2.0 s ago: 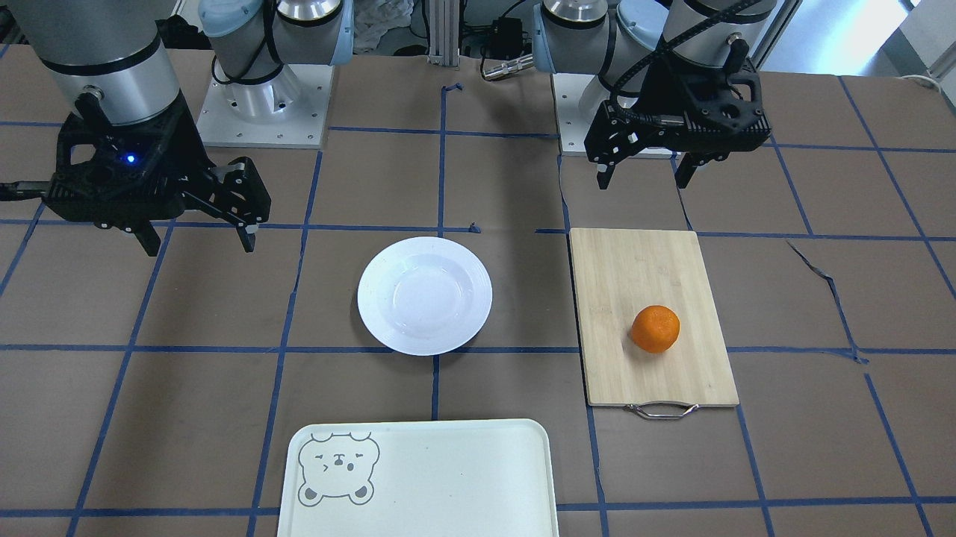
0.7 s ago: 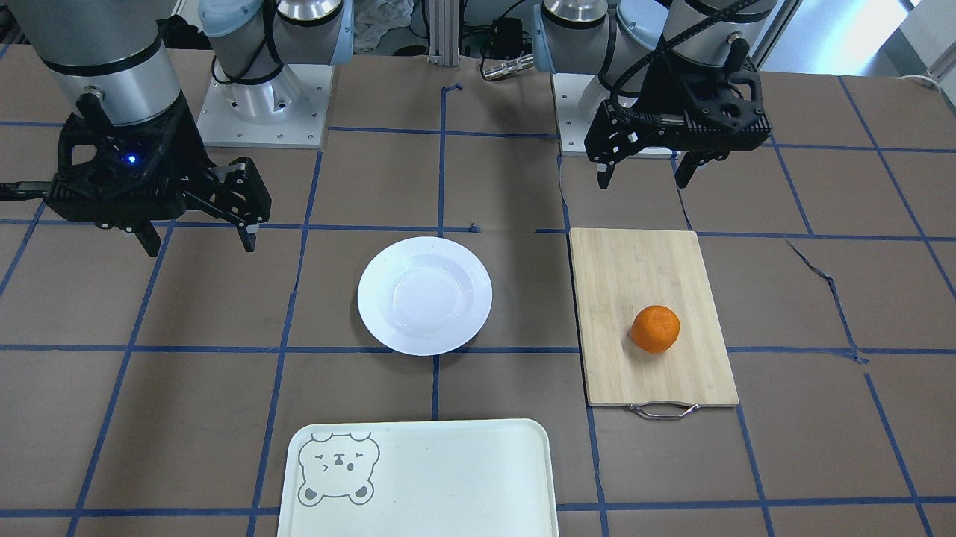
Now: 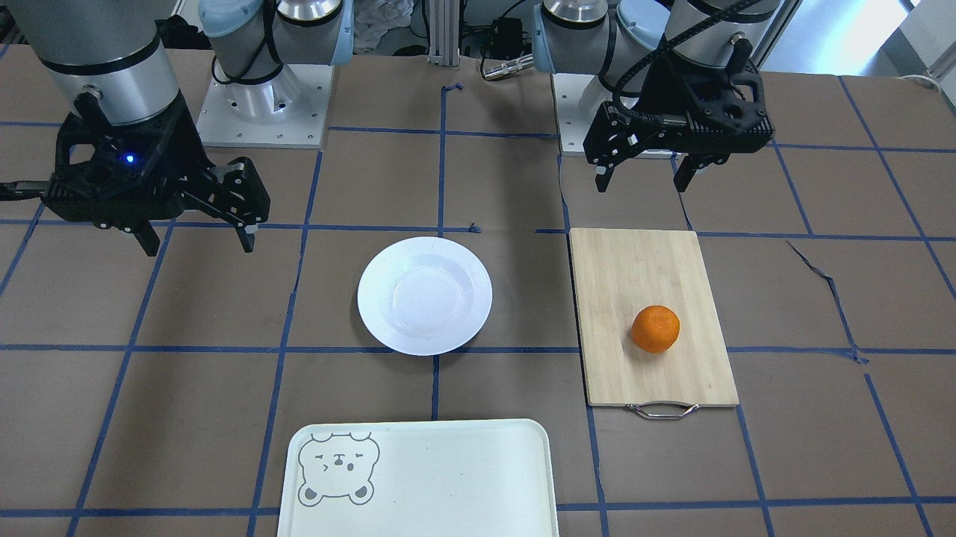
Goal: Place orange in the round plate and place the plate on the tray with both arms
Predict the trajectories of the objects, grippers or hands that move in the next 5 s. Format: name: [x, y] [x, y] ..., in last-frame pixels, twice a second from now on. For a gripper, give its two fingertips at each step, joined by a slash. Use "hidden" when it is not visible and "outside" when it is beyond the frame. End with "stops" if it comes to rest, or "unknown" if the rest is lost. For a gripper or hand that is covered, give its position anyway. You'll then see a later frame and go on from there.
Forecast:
orange: [654, 328] [654, 328] [654, 328] [654, 328] [654, 328] [649, 330] [605, 323] [531, 307] [457, 292] [435, 289] [433, 289]
robot's left gripper: [676, 186]/[604, 187] [685, 202]/[615, 204] [680, 268]/[617, 271] [704, 308]/[645, 315] [692, 317]/[637, 322] [679, 322]/[639, 325] [632, 311]/[593, 317] [502, 276]/[465, 288] [456, 264]/[422, 278] [481, 273]/[430, 291] [614, 260]/[549, 273]
robot's right gripper: [248, 248]/[161, 251] [248, 248]/[161, 250] [254, 248]/[168, 248] [260, 245]/[175, 247] [259, 243]/[174, 245] [257, 242]/[172, 244] [256, 242]/[171, 243] [254, 243]/[169, 244] [247, 244]/[162, 246] [219, 259]/[130, 263] [273, 270]/[197, 278]

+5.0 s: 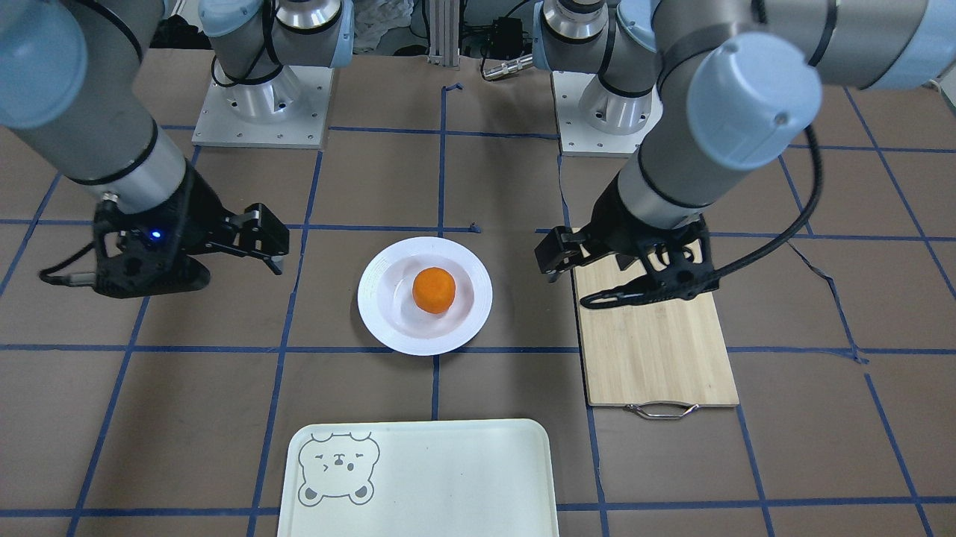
orange: [433, 289] [433, 289] [433, 289] [434, 290] [443, 292] [452, 294] [455, 309] [442, 357] [429, 404] [435, 462] [440, 519]
white round plate: [424, 295] [424, 295] [424, 295] [425, 295] [432, 295] [439, 295] [439, 309] [424, 357] [409, 406] [409, 453] [409, 500]
robot's left gripper: [614, 260]/[549, 273] [662, 187]/[589, 194] [656, 186]/[587, 190] [663, 192]/[593, 197] [666, 187]/[596, 191] [666, 182]/[596, 185] stops
robot's right gripper: [273, 270]/[197, 278] [361, 303]/[305, 313] [391, 309]/[345, 319] [397, 308]/[354, 317] [399, 301]/[365, 307] [403, 295]/[385, 297] [412, 289]/[409, 289] [413, 299]/[410, 299] [373, 384]/[370, 383] [359, 491]/[356, 490] [369, 502]/[365, 500]

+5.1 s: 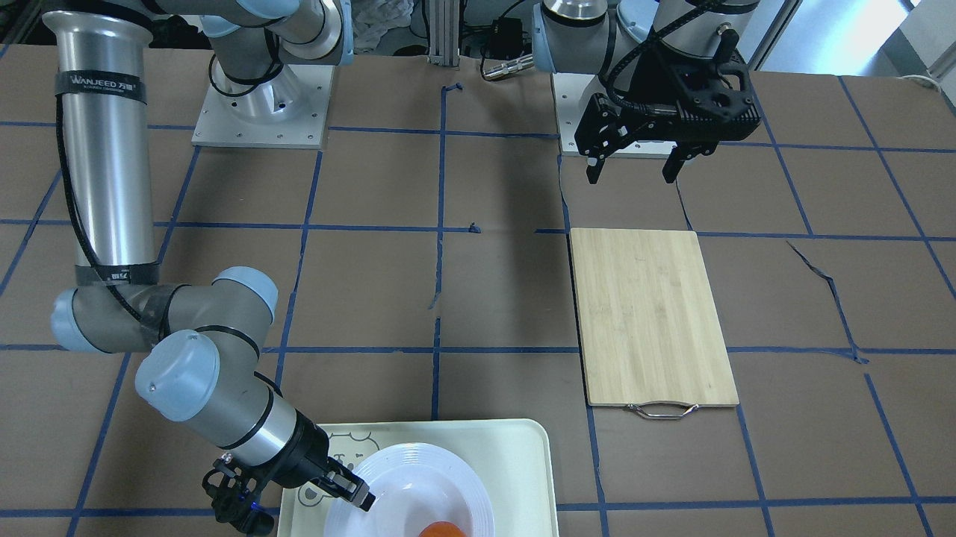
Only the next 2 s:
orange: [442, 535] [435, 533] [427, 531] stops
robot's right gripper: [369, 503]/[364, 500] [342, 509]/[301, 493] [265, 447]/[202, 443] [231, 305]/[151, 309] [210, 195]/[119, 197]

